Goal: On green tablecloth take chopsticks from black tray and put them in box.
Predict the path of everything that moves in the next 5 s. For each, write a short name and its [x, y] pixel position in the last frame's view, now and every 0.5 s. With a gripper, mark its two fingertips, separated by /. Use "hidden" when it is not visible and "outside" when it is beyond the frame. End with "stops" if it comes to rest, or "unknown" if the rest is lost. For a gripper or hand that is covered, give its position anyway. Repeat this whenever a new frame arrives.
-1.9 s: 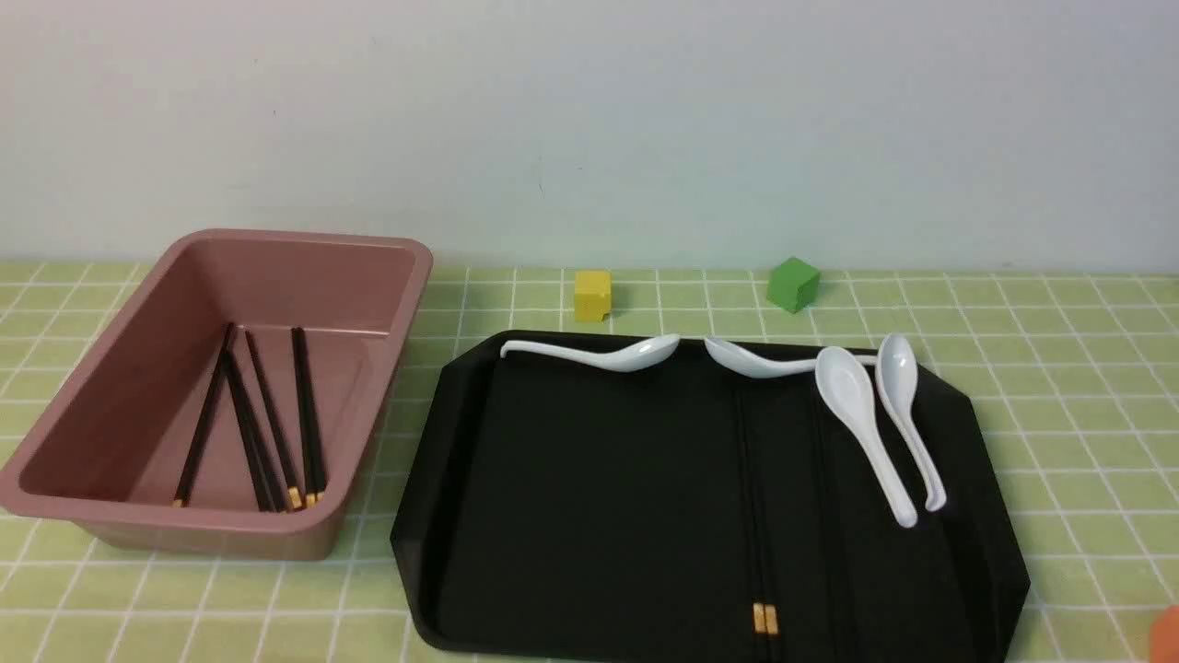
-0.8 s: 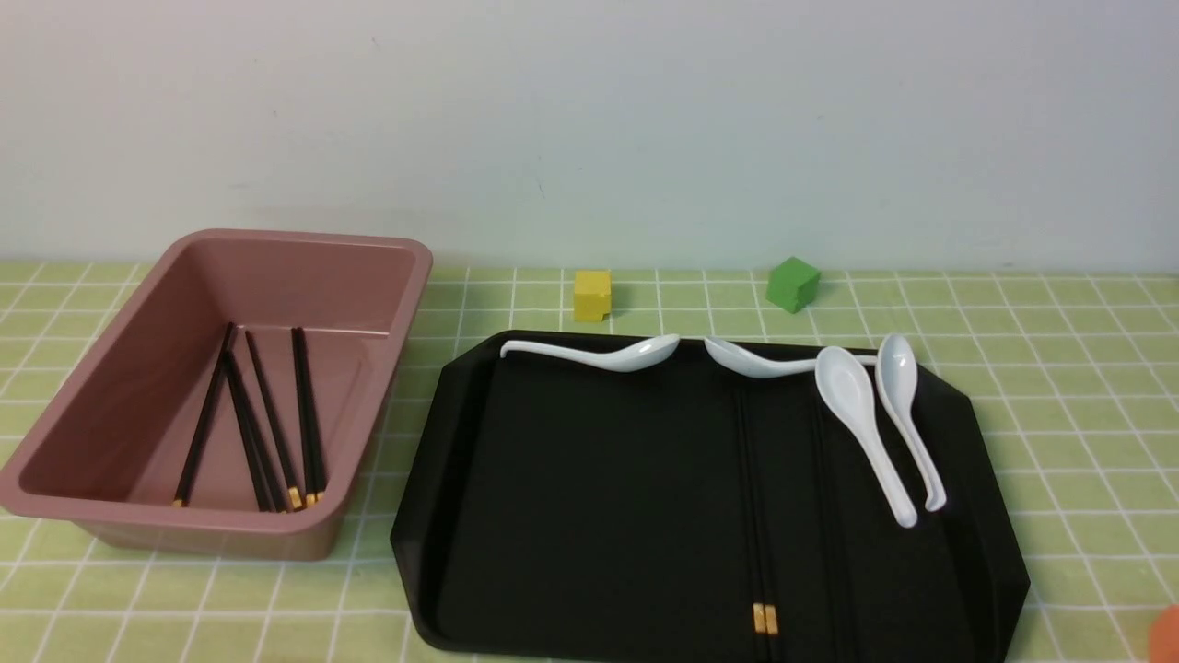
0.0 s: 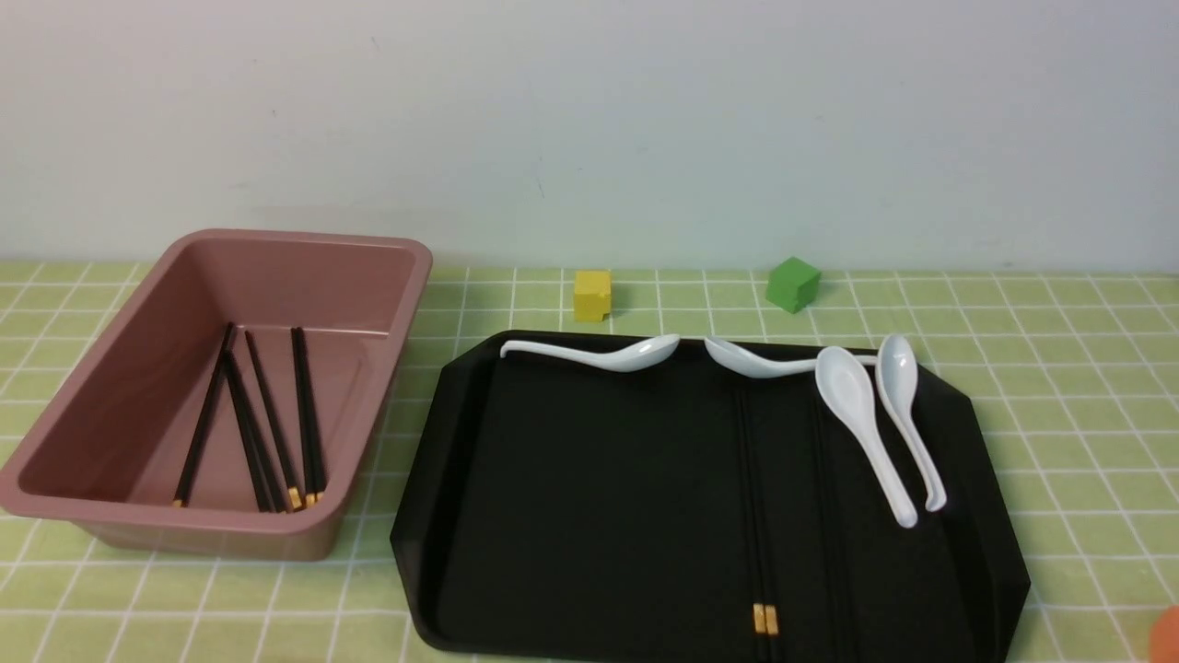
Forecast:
pair of black chopsticks with gold bands: [755, 523] [755, 523] [755, 523] [755, 523] [755, 523] [755, 523] [738, 527] [733, 529] [742, 532] [753, 536] [620, 398]
robot's right gripper: outside outside outside [1008, 644]/[1011, 644] [759, 522]/[786, 519] [732, 551]/[781, 546] [767, 512]/[767, 512] [770, 491]/[780, 490] [741, 591]/[803, 575] [773, 591]/[792, 585] [636, 429]/[655, 428]

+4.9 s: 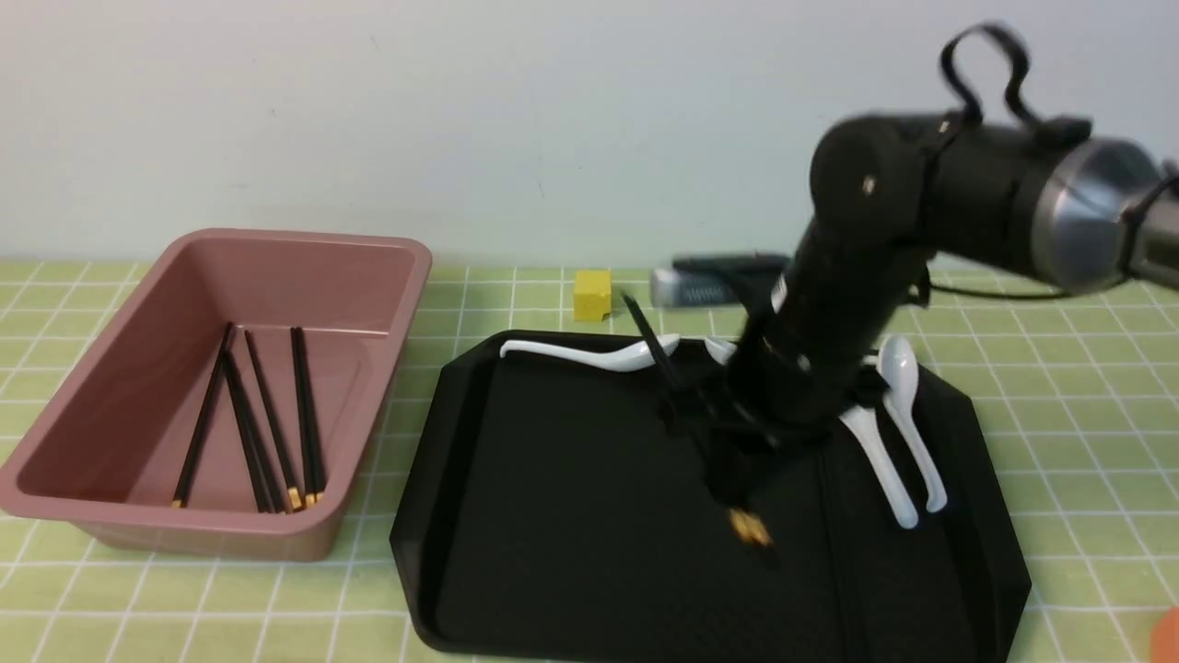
pair of black chopsticks with gold bands: [698, 431] [308, 268] [218, 386] [216, 424] stops
robot's right gripper: [724, 498]/[744, 494] [267, 310]/[287, 309] [242, 386]/[275, 377] [629, 173]/[629, 173] outside outside outside outside outside outside outside

